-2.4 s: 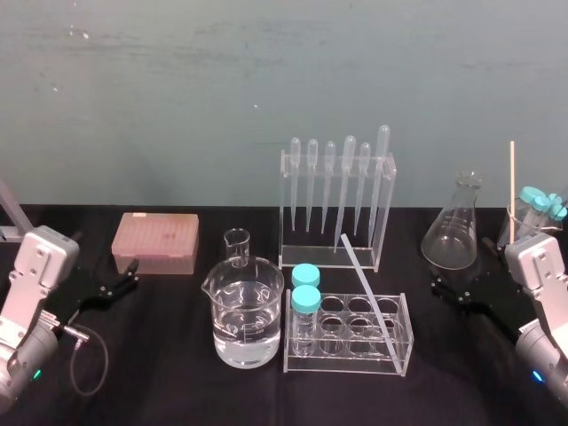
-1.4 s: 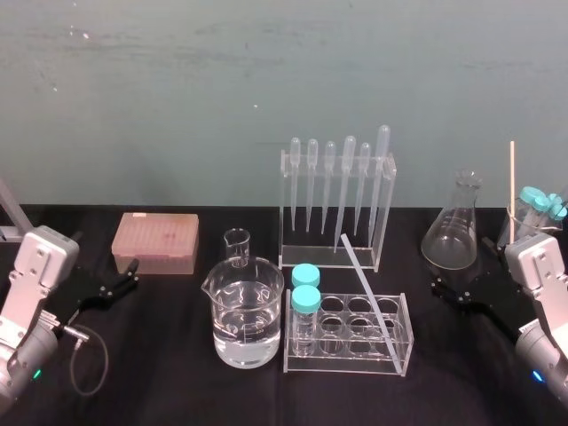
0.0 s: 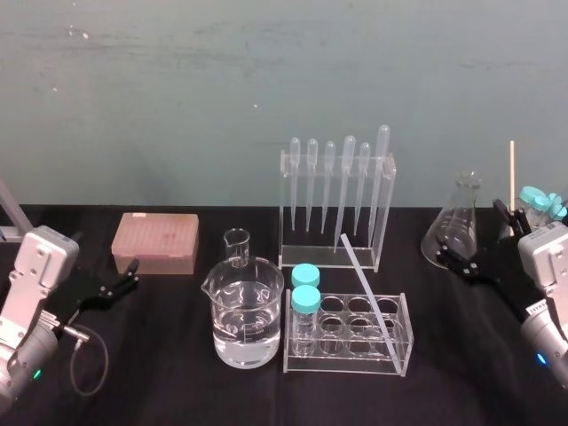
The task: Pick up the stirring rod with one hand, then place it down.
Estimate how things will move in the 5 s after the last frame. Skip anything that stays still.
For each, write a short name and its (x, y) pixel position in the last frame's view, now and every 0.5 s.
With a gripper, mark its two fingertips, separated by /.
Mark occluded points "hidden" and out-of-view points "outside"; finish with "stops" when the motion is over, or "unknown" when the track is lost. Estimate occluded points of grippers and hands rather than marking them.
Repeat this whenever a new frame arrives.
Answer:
translucent white stirring rod: (371, 303) (371, 303) (371, 303) (371, 303) (371, 303) (371, 303) (372, 303) (371, 290) (366, 249) (377, 224) (388, 231)
robot's right gripper: (435, 228)/(489, 201) (347, 238)/(392, 194) (334, 257)/(373, 223) (329, 271)/(362, 245) (329, 271)/(362, 244) (335, 264)/(354, 249) (347, 259)/(350, 257) (348, 254)/(351, 251) (344, 207)/(348, 204) (363, 179)/(367, 176) (380, 195)/(383, 191)

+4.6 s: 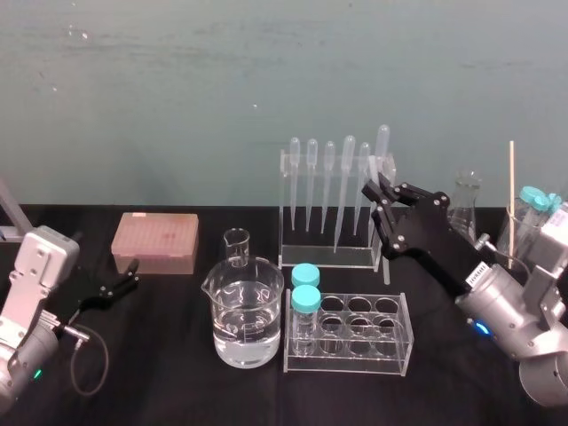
translucent white stirring rod: (380, 220) (390, 234) (390, 233) (389, 232) (389, 232) (389, 232) (389, 232) (389, 232) (389, 232) (388, 233) (385, 236)
robot's right gripper: (367, 182)/(371, 178) (379, 195)/(383, 191) (378, 193)/(382, 190) stops

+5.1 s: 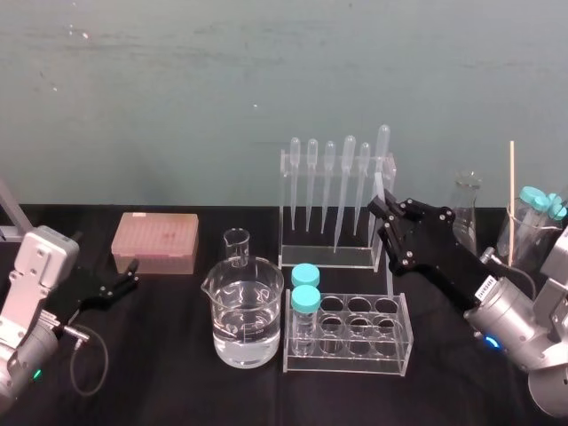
translucent white stirring rod: (384, 236) (384, 249) (380, 263) (372, 276) (369, 290) (369, 294) (369, 299) (368, 304) stops
robot's right gripper: (372, 198)/(376, 195) (369, 212)/(373, 208) (365, 225)/(369, 221) (357, 238)/(360, 235) (348, 252)/(351, 249) (348, 255)/(350, 252) (347, 255)/(351, 251) (336, 261)/(355, 240) (330, 269)/(362, 233) (362, 219)/(403, 185) (409, 232)/(453, 218)

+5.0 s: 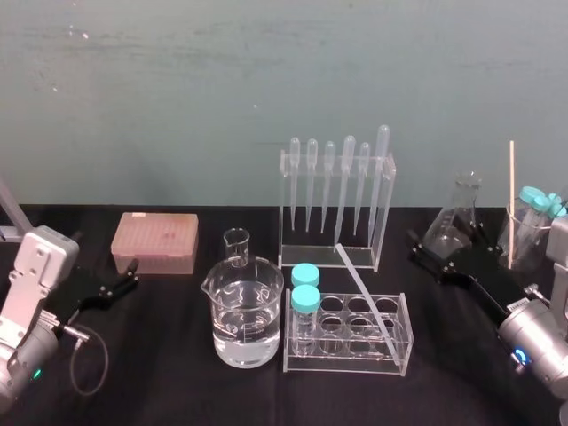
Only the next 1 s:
robot's right gripper: (409, 232)/(453, 218) (410, 241)/(454, 229) (410, 240)/(454, 228)

